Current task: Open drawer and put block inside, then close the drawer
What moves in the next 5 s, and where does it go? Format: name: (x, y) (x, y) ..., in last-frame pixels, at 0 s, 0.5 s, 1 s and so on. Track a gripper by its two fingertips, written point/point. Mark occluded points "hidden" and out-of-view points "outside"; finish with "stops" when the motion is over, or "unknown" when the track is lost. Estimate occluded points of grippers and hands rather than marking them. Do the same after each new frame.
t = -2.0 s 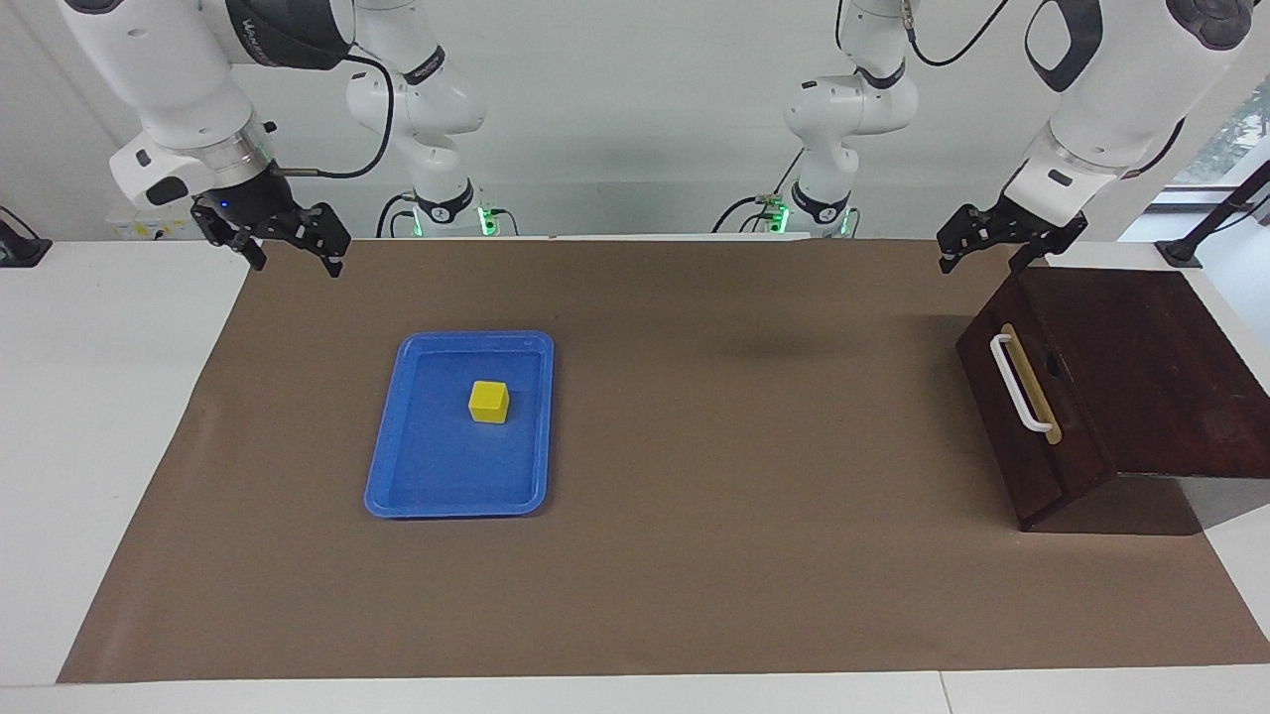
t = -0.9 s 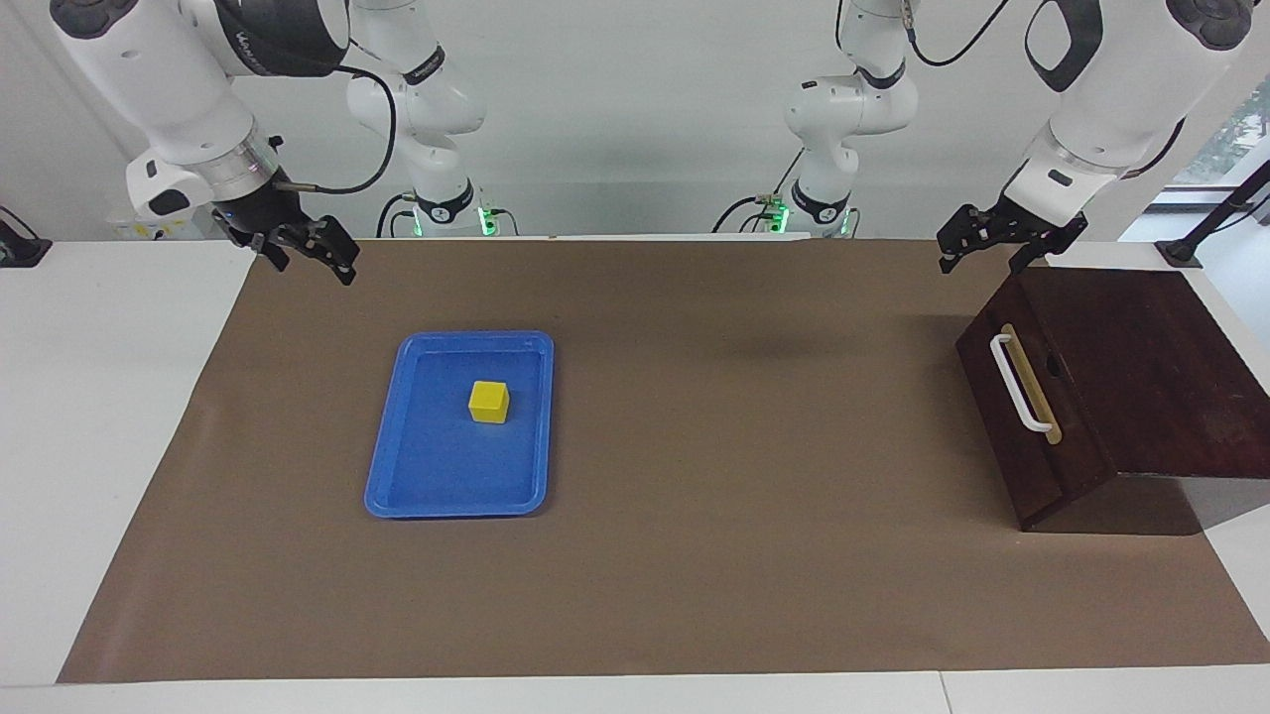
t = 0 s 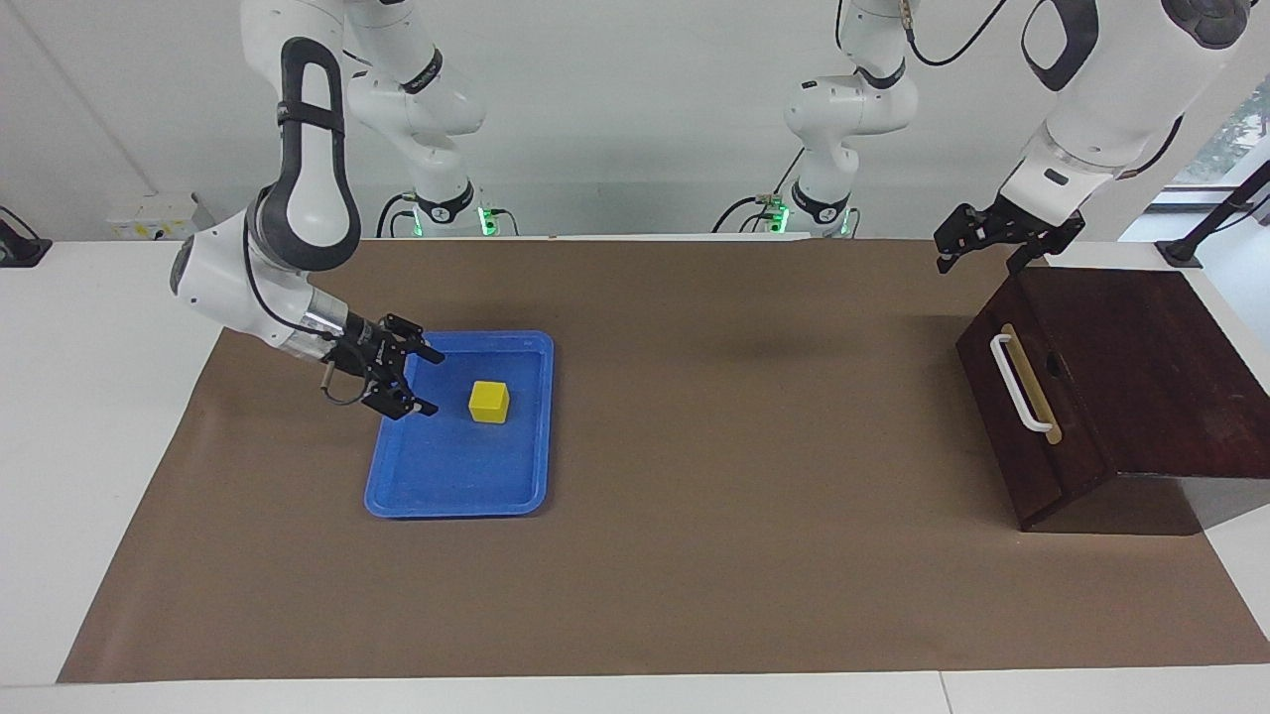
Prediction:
wooden drawer with white handle: (1087, 389) (1087, 389) (1087, 389) (1087, 389) (1087, 389) (1087, 389) (1087, 389) (1087, 389) (1072, 389) (1041, 389) (1018, 389)
robot's left gripper: (945, 267)/(1010, 267) (962, 286)/(1030, 282) (965, 359)/(1036, 348) (946, 391)/(1012, 379) (956, 397)/(1020, 385) (958, 402)/(1021, 390) (967, 410)/(1031, 398) (961, 416)/(1025, 404) (942, 417)/(1006, 408) (902, 417)/(965, 411) (876, 416)/(938, 412)
robot's right gripper: (442, 364)/(436, 411) (462, 381)/(458, 430) (469, 381)/(464, 429) (482, 384)/(480, 431) (481, 383)/(478, 431) (476, 370)/(467, 418) (480, 371)/(470, 417) (489, 374)/(478, 419) (487, 376)/(476, 420) (487, 376)/(476, 420) (499, 380)/(487, 424)

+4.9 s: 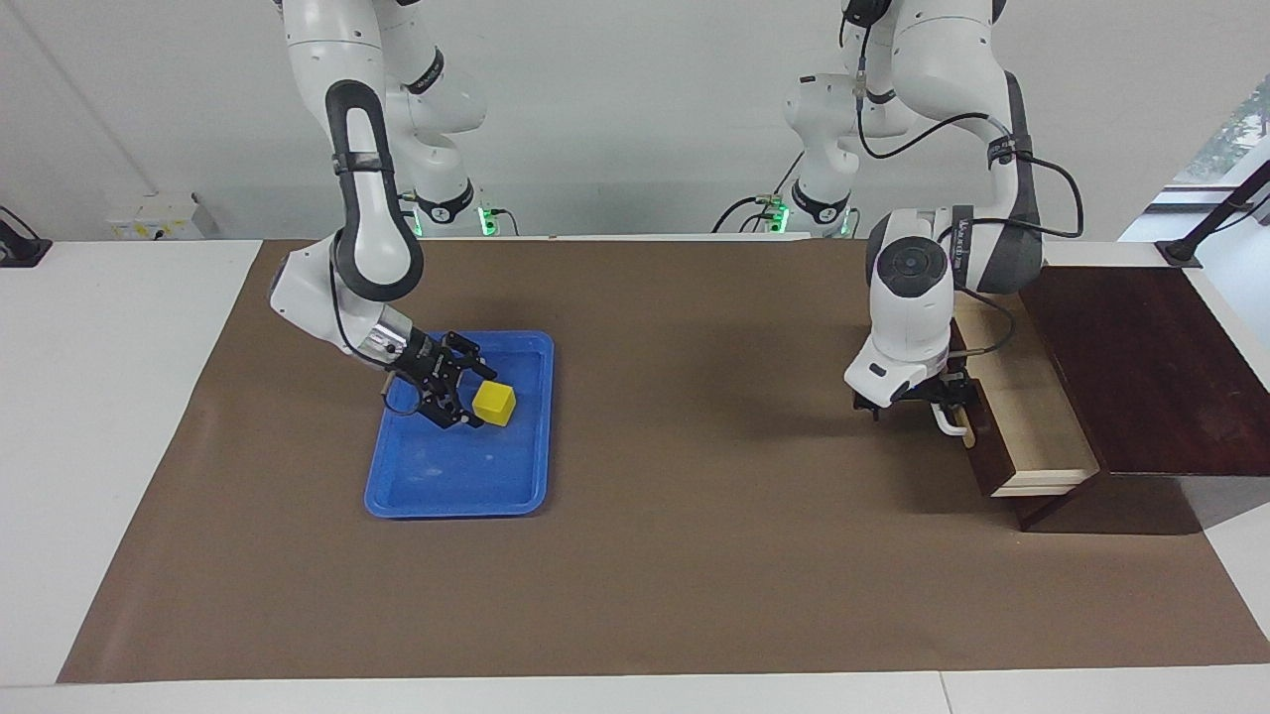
yellow block: (494, 403) (494, 403) (494, 403) (494, 405) (494, 407) (535, 394) (625, 361) (692, 342) (706, 345) stops
robot's left gripper: (880, 416)/(942, 412) (870, 414)/(932, 410) (863, 410)/(925, 407) (882, 378)/(948, 376) (866, 340)/(931, 328) (821, 355)/(845, 309) (810, 363)/(805, 308) (777, 367)/(762, 314) (748, 363)/(734, 313) (731, 361)/(718, 313) (730, 362)/(718, 315)
robot's right gripper: (492, 380)/(480, 424) (499, 381)/(488, 424) (495, 382)/(483, 425) (493, 382)/(480, 425) (495, 391)/(487, 420) (500, 399)/(491, 425) (587, 354)/(582, 384) (693, 323)/(696, 350) (698, 336)/(700, 364) (709, 332)/(712, 360) (709, 333)/(712, 362)

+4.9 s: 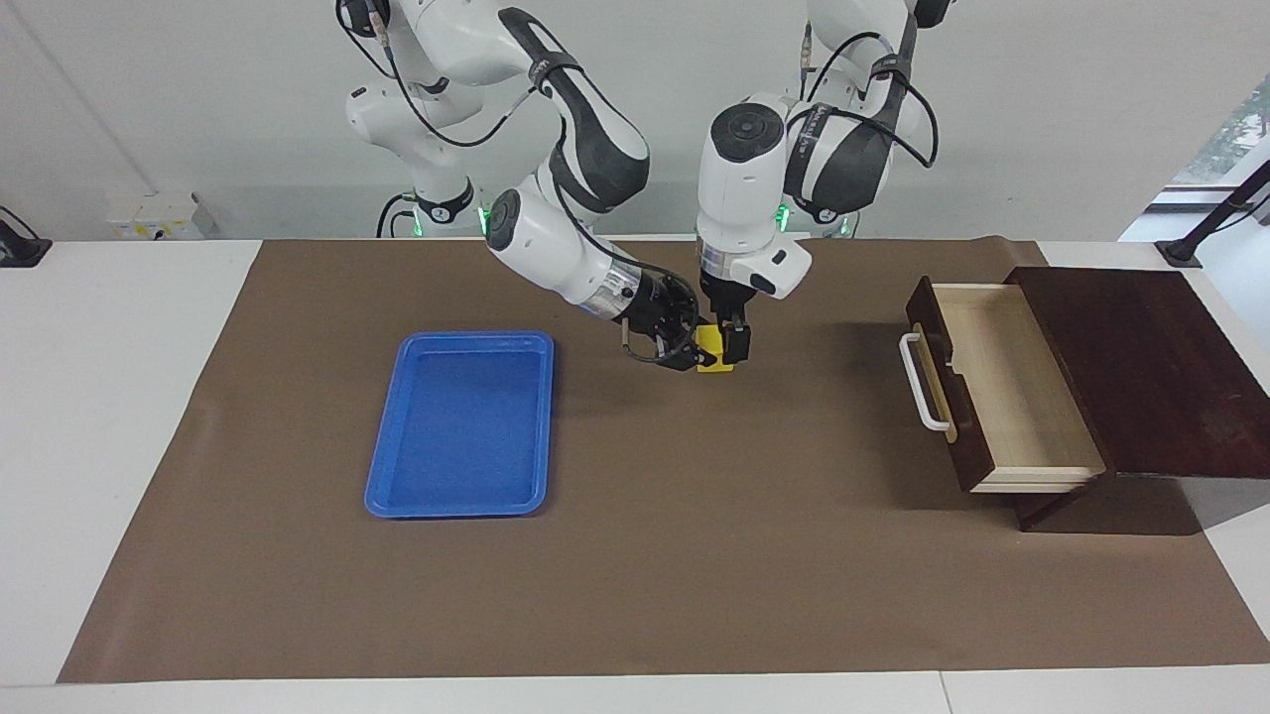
yellow block: (714, 347) (714, 347) (714, 347) (714, 347) (719, 347) (785, 347) (907, 337) (984, 347) (997, 373) (990, 385) (979, 383)
robot's left gripper: (731, 362)/(718, 314) (728, 359)/(720, 327) (728, 358)/(722, 330) (729, 358)/(723, 330) (730, 359)/(724, 331) (794, 359)/(788, 329) (939, 343)/(928, 312) (1018, 351)/(1006, 319) (1031, 389)/(1017, 358) (1009, 399)/(997, 369) (998, 395)/(987, 365)
robot's right gripper: (709, 333)/(712, 362) (709, 333)/(712, 361) (708, 333)/(712, 361) (709, 331)/(712, 362) (699, 320)/(702, 370) (566, 337)/(568, 388) (453, 317)/(483, 351) (363, 289)/(418, 301) (285, 271)/(357, 270) (259, 267)/(334, 262) (278, 275)/(349, 273)

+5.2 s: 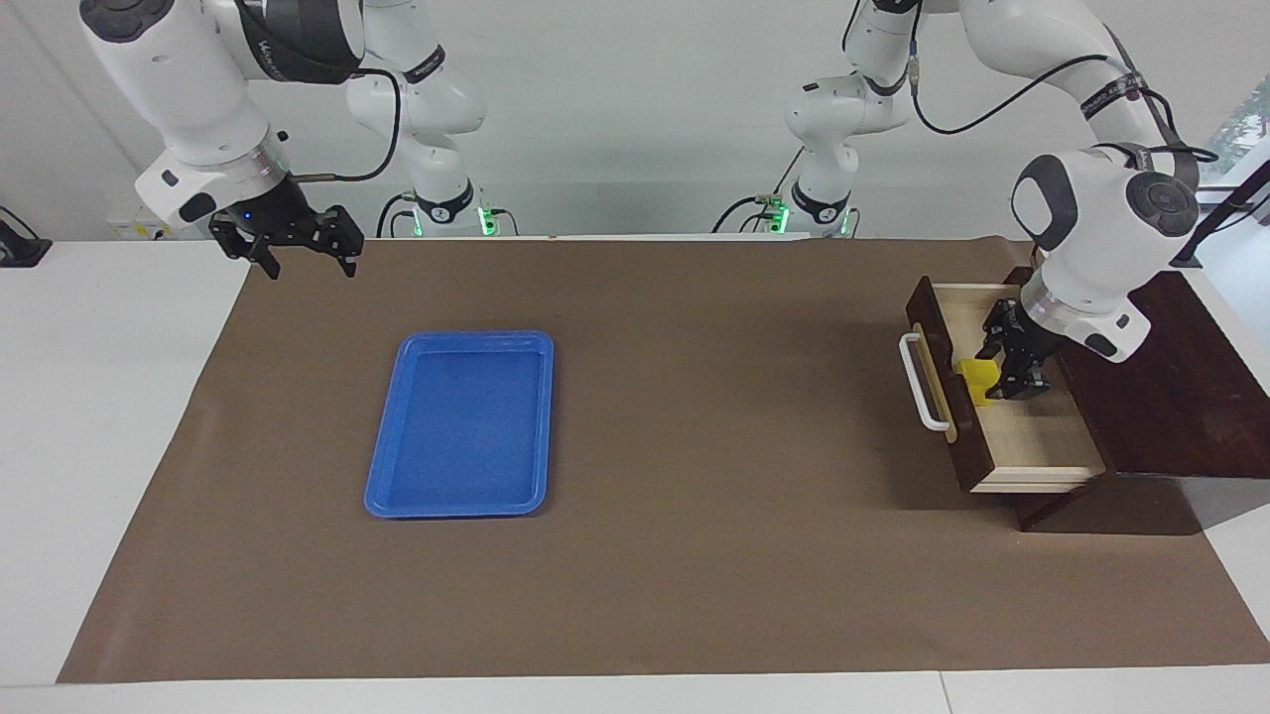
yellow block: (976, 381) (978, 381) (980, 381) (980, 381) (991, 381) (1018, 381) hidden hidden hidden hidden hidden
wooden drawer with white handle: (1002, 387) (1002, 387) (1002, 387) (1002, 387) (1013, 387) (1050, 389) (1085, 389) stops
robot's left gripper: (995, 394)/(984, 361) (999, 380)/(986, 326) (936, 377)/(930, 323) (929, 381)/(927, 328) (942, 379)/(937, 328) (998, 384)/(989, 332) (1034, 383)/(1024, 331) (1024, 382)/(1013, 330) (975, 354)/(978, 305) (938, 308)/(972, 274) (941, 271)/(996, 257)

